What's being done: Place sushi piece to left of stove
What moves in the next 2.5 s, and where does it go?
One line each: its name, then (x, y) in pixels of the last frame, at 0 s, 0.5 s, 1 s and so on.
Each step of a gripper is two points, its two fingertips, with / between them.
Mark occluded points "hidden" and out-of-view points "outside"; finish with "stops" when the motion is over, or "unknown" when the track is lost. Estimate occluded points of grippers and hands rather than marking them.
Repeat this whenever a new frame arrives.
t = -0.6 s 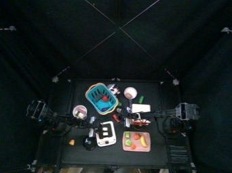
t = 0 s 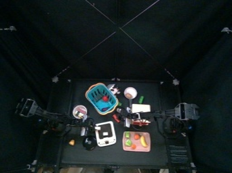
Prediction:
white sushi piece: (98, 128) (91, 130) (88, 129) stops
robot's left gripper: (96, 126)/(95, 132) (91, 127)/(89, 133) (89, 126)/(88, 132) stops

